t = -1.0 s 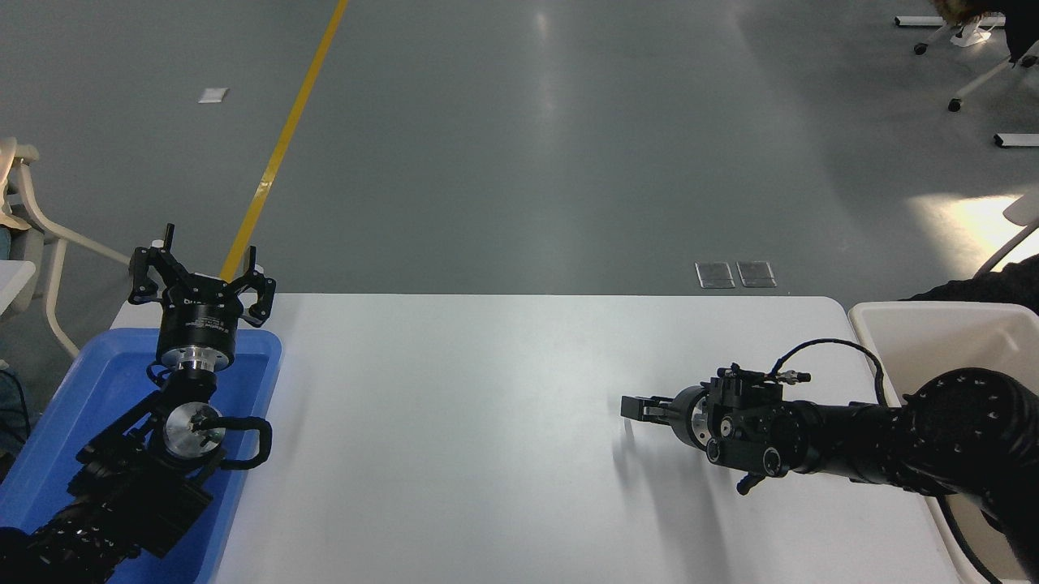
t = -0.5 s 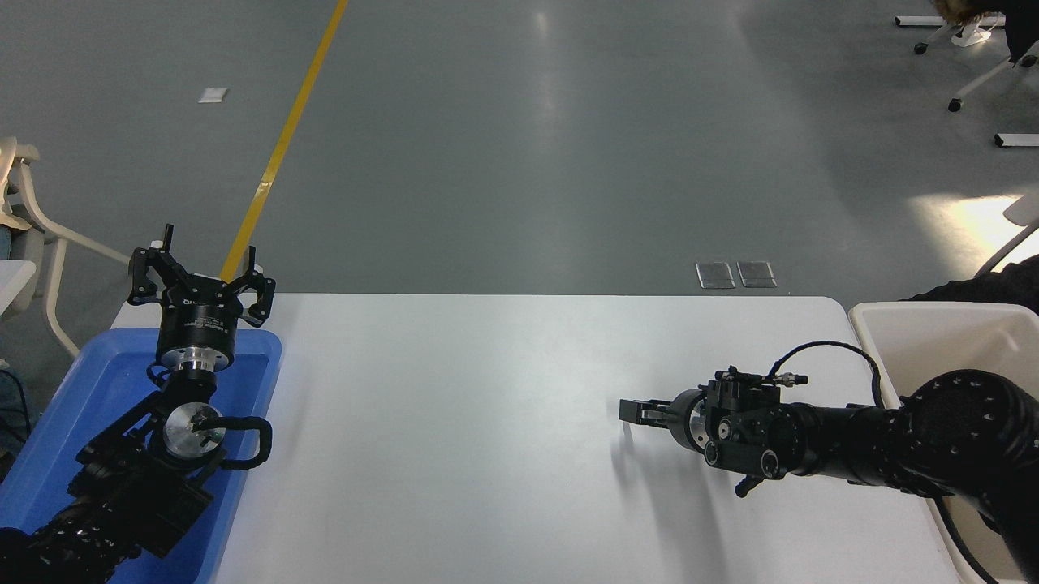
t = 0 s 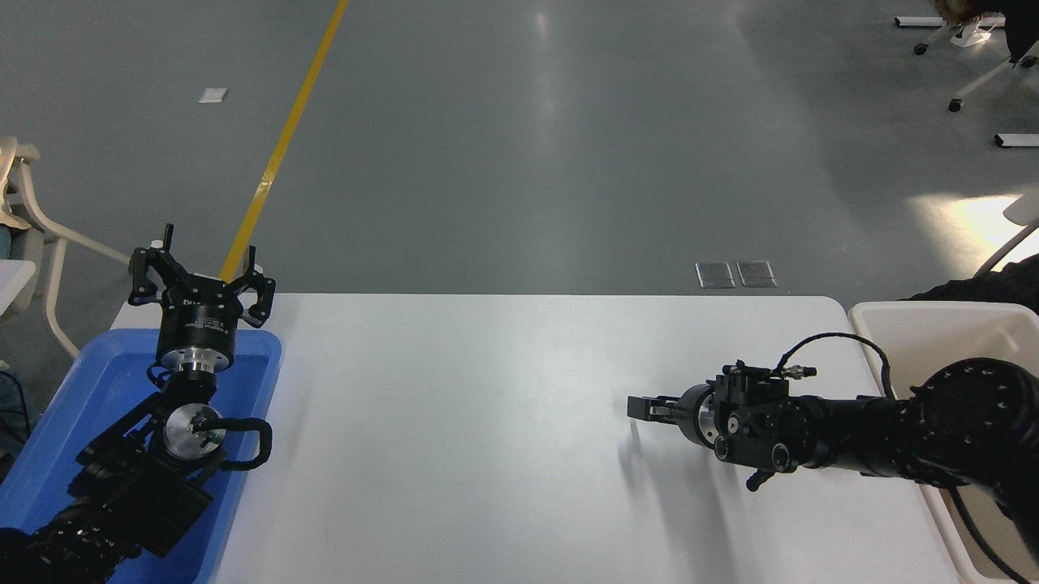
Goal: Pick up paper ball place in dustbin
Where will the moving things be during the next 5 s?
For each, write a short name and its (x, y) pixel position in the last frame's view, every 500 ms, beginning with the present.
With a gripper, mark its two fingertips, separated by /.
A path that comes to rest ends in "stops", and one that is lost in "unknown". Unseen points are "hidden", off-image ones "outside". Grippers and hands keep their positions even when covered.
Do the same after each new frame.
crumpled brown paper ball: hidden (823, 430) (823, 430) (823, 430) (823, 430) (823, 430) (821, 432) (820, 436) (860, 404) (920, 306) (937, 284)
robot's right gripper: (646, 400)/(702, 405) (739, 330)/(805, 336) (819, 274)/(899, 275) (890, 320)/(977, 316) (877, 371)/(955, 376) (818, 401)/(885, 414) (805, 411)/(851, 423) (824, 423)/(824, 423) (872, 372)/(872, 372) (921, 279)/(921, 279) (973, 260)/(973, 260)

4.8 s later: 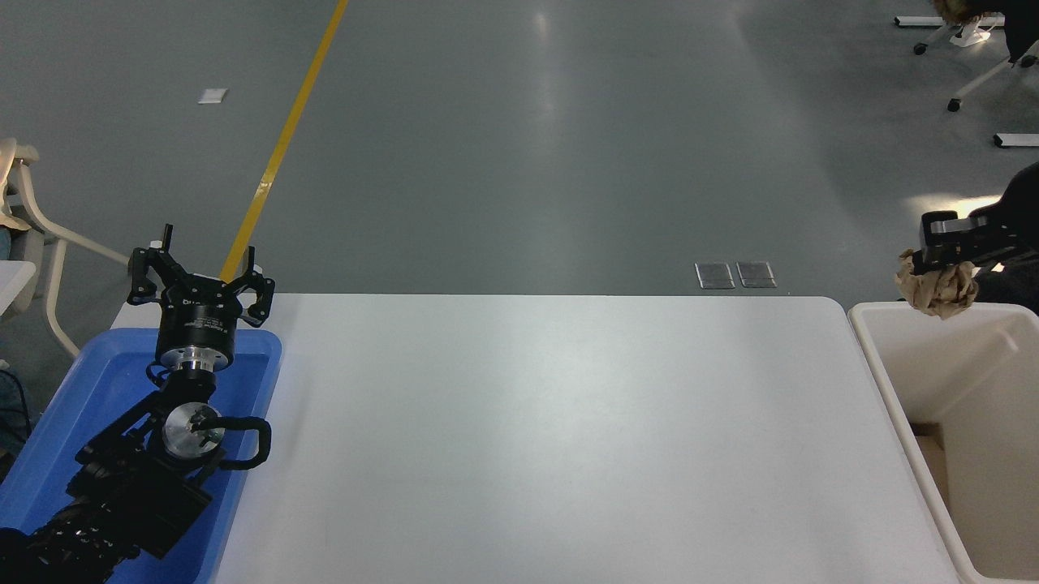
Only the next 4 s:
crumpled brown paper ball: (937, 284) hidden (1021, 410) (991, 438) (948, 465) hidden hidden hidden (1024, 425)
robot's right gripper: (934, 263)/(934, 263) outside outside (999, 434)/(999, 434) (967, 424)/(1024, 475) (963, 401)/(1024, 447) (913, 307)/(985, 332) (756, 319)/(831, 330) (734, 371)/(820, 368)

